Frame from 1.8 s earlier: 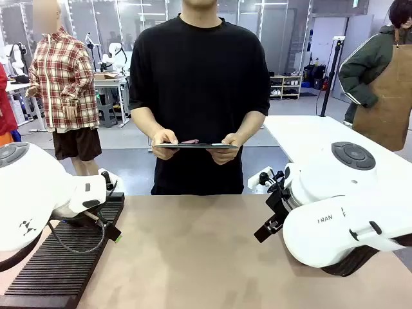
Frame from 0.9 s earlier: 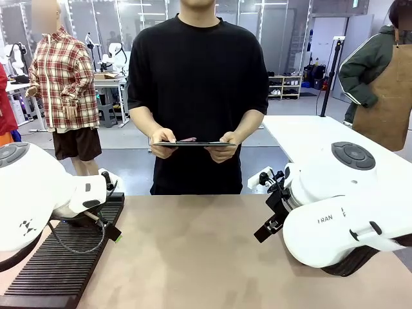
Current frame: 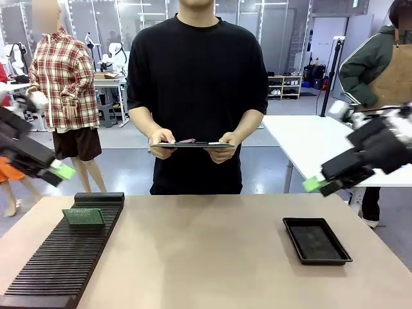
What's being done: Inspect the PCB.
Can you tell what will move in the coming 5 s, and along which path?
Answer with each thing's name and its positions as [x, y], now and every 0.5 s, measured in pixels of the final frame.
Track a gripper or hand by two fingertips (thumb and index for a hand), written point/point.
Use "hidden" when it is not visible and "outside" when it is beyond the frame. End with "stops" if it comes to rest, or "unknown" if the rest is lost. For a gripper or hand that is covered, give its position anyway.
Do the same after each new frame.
clipboard with white paper: [192, 145] [191, 144] [193, 143] [198, 142] [204, 140] [204, 139] [203, 141] [203, 144] [199, 146] stops
pink pen: [185, 141] [184, 140] [186, 139] [192, 138] [198, 136] [198, 135] [197, 137] [196, 140] [192, 143] stops
hand on the left: [173, 142]/[177, 149] [172, 141]/[177, 148] [174, 140]/[178, 147] [179, 139]/[183, 145] [183, 137]/[187, 144] [183, 137]/[188, 143] [182, 138]/[187, 145] [182, 141]/[187, 147] [178, 143]/[183, 150] stops
hand on the right: [220, 141]/[204, 149] [220, 140]/[203, 148] [221, 140]/[205, 147] [226, 139]/[210, 145] [230, 138]/[214, 144] [230, 137]/[213, 143] [230, 138]/[214, 145] [230, 141]/[215, 148] [227, 143]/[213, 151] stops
robot's left gripper: [69, 177]/[60, 183] [14, 172]/[8, 188] outside outside [13, 173]/outside [36, 188]/[37, 161] [37, 188]/[41, 162] [38, 195]/[48, 169] [54, 214]/[67, 191] [62, 219]/[74, 198] [69, 221]/[74, 212]
robot's right gripper: [323, 193]/[309, 187] [376, 194]/[371, 172] [391, 193]/[386, 169] [396, 193]/[392, 168] stops

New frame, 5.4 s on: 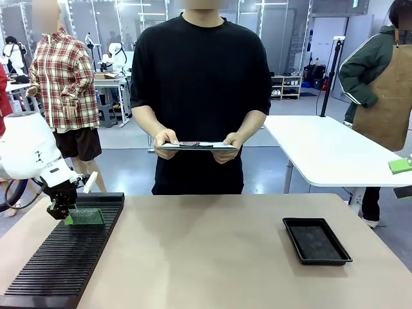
green circuit board: [84, 216] [85, 215] [83, 204] [91, 198] [102, 193] [108, 190] stops
clipboard with white paper: [196, 146] [196, 145] [201, 146] [203, 147] [206, 147] [205, 148] [198, 150] [200, 152] [206, 151] [212, 146] [218, 140]
pink pen: [189, 143] [189, 143] [193, 143] [196, 143] [199, 143] [198, 145] [192, 148] [193, 151] [200, 151] [206, 144] [213, 138]
hand on the left: [176, 143]/[180, 150] [176, 142]/[180, 149] [180, 142]/[183, 149] [182, 143]/[185, 150] [185, 143]/[187, 150] [183, 144]/[185, 152] [175, 145]/[178, 155] [173, 149]/[175, 160] [176, 149]/[178, 160] [145, 154]/[158, 163] [114, 159]/[139, 166]
hand on the right: [225, 142]/[212, 151] [225, 142]/[212, 151] [228, 142]/[215, 151] [228, 142]/[218, 152] [228, 143]/[220, 153] [225, 143]/[220, 154] [221, 145]/[217, 156] [218, 145]/[216, 160] [223, 144]/[220, 159] [226, 139]/[221, 153] [229, 134]/[222, 147]
robot's left gripper: [69, 223]/[75, 213] [73, 218]/[74, 218] [72, 209]/[72, 208] [71, 202]/[71, 202] [94, 197]/[95, 197] [105, 203]/[105, 203] stops

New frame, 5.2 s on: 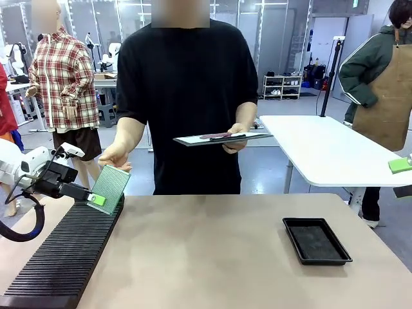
green circuit board: [108, 189] [108, 189] [108, 189] [112, 183] [118, 173] [128, 159] [157, 125] [188, 104] [208, 106] [206, 111] [204, 115]
clipboard with white paper: [221, 138] [215, 138] [210, 139] [207, 141] [208, 144] [208, 146] [206, 146] [205, 145] stops
pink pen: [216, 136] [209, 136] [203, 136] [201, 138] [201, 142] [202, 144] [200, 144] [199, 143] [198, 141] stops
hand on the left: [102, 162]/[131, 167] [105, 166]/[128, 167] [108, 170]/[126, 166] [113, 166]/[127, 161] [120, 156]/[130, 153] [130, 142]/[136, 142] [148, 111]/[152, 115] [172, 93]/[174, 101] [192, 98]/[193, 106] [192, 105]/[193, 112] [191, 111]/[192, 119]
hand on the right: [230, 132]/[222, 144] [224, 133]/[217, 144] [219, 134]/[212, 145] [218, 135]/[213, 147] [222, 138]/[216, 151] [225, 140]/[219, 154] [224, 140]/[218, 154] [223, 139]/[218, 153] [222, 137]/[217, 151] [220, 137]/[215, 150] [219, 136]/[214, 148]
robot's left gripper: [105, 203]/[105, 203] [105, 203]/[105, 203] [105, 203]/[105, 203] [103, 202]/[106, 202] [93, 201]/[107, 201] [90, 197]/[104, 198] [88, 190]/[101, 194] [37, 170]/[48, 179] outside outside outside

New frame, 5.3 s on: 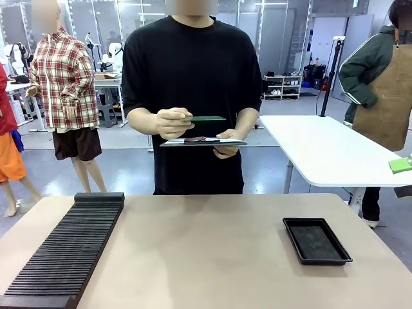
green circuit board: [203, 118] [213, 125] [222, 153] [227, 150] [228, 143] [231, 143] [235, 145] [239, 146] [236, 147] stops
clipboard with white paper: [203, 142] [204, 154] [209, 161] [213, 160] [217, 157] [220, 157] [224, 158] [227, 159] [225, 159] [221, 160] [222, 161]
pink pen: [195, 139] [196, 153] [200, 161] [204, 161] [209, 158] [213, 158] [217, 159] [221, 160] [217, 160] [214, 162] [215, 163]
hand on the left: [191, 115]/[191, 122] [193, 122]/[197, 131] [212, 147]/[211, 155] [217, 147]/[215, 157] [224, 140]/[221, 149] [228, 139]/[225, 148] [230, 140]/[227, 150] [233, 141]/[230, 152] [229, 142]/[226, 152] [225, 143]/[224, 153] [226, 145]/[224, 156]
hand on the right: [218, 136]/[214, 147] [220, 143]/[217, 158] [226, 146]/[221, 166] [229, 148]/[225, 166] [233, 148]/[230, 164] [237, 149]/[234, 165] [240, 150]/[238, 166] [244, 151]/[243, 167] [242, 151]/[240, 167] stops
robot's right gripper: [395, 193]/[391, 168] [395, 193]/[391, 168] [395, 193]/[390, 168] [395, 193]/[390, 168] [384, 187]/[379, 157] [312, 168]/[301, 130] [261, 160]/[252, 122] [238, 159]/[231, 135] [231, 151]/[228, 137] [229, 149]/[228, 146] [232, 152]/[232, 151]

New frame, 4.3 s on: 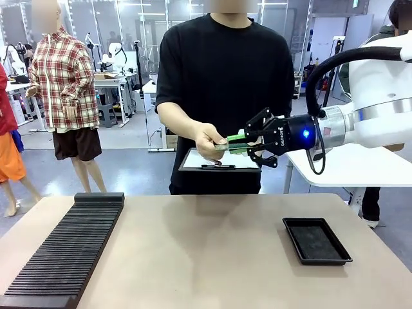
green circuit board: [233, 146] [234, 149] [235, 150] [235, 150] [235, 149] [235, 149] [235, 149] [244, 153] [269, 172] [295, 206] [311, 232]
clipboard with white paper: [221, 160] [221, 161] [222, 161] [223, 160] [222, 159] [216, 160] [213, 161] [207, 163] [201, 160] [207, 154] [216, 152]
pink pen: [213, 161] [214, 163] [215, 162] [216, 162] [215, 160] [206, 161] [203, 164] [199, 164] [197, 155] [212, 138] [223, 129]
hand on the left: [225, 142]/[223, 152] [226, 145]/[224, 155] [227, 145]/[224, 156] [227, 144]/[225, 155] [226, 143]/[225, 157] [220, 139]/[224, 167] [205, 144]/[210, 161] [197, 152]/[195, 157] [200, 154]/[195, 159] [214, 137]/[211, 143] [225, 127]/[223, 136]
hand on the right: [240, 151]/[237, 167] [241, 151]/[238, 168] [242, 151]/[239, 168] [242, 151]/[239, 168] [238, 148]/[237, 165] [226, 146]/[229, 164] [219, 147]/[226, 164] [221, 149]/[226, 166] [220, 151]/[225, 164] [226, 147]/[227, 157] [232, 145]/[231, 156]
robot's right gripper: [229, 148]/[228, 142] [229, 151]/[229, 150] [231, 152]/[231, 151] [232, 151]/[231, 150] [232, 151]/[231, 150] [231, 151]/[231, 150] [231, 151]/[231, 150] [235, 153]/[235, 152] [285, 181]/[285, 181] [311, 221]/[311, 221] [312, 241]/[311, 241]

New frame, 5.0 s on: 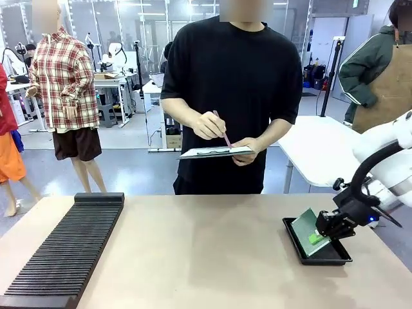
clipboard with white paper: [216, 152] [224, 154] [229, 153] [232, 147] [216, 144] [213, 153] [214, 157] [214, 161] [214, 164] [212, 158] [211, 153]
pink pen: [223, 129] [223, 121] [229, 129] [213, 127] [230, 122] [205, 129] [190, 132] [176, 134] [167, 136] [181, 139] [194, 142]
hand on the left: [225, 127]/[223, 136] [227, 119]/[225, 128] [230, 127]/[227, 136] [216, 124]/[213, 134] [233, 122]/[230, 131] [207, 128]/[205, 138] [193, 130]/[191, 138] [179, 132]/[176, 139] [170, 134]/[167, 140] [185, 137]/[181, 142] [199, 140]/[194, 145]
hand on the right: [232, 145]/[231, 156] [238, 146]/[238, 159] [241, 145]/[241, 156] [243, 142]/[238, 149] [233, 140]/[227, 147] [226, 143]/[226, 155] [223, 145]/[225, 156] [220, 147]/[224, 157] [218, 147]/[223, 157] [219, 144]/[223, 155] [221, 141]/[222, 153]
robot's right gripper: [312, 241]/[311, 241] [312, 238]/[312, 237] [317, 241]/[307, 236] [323, 237]/[304, 229] [337, 237]/[309, 229] [339, 237]/[310, 229] [339, 237]/[310, 229] [341, 231]/[313, 221] [376, 191]/[348, 172] [382, 184]/[361, 159] [381, 185]/[362, 160]

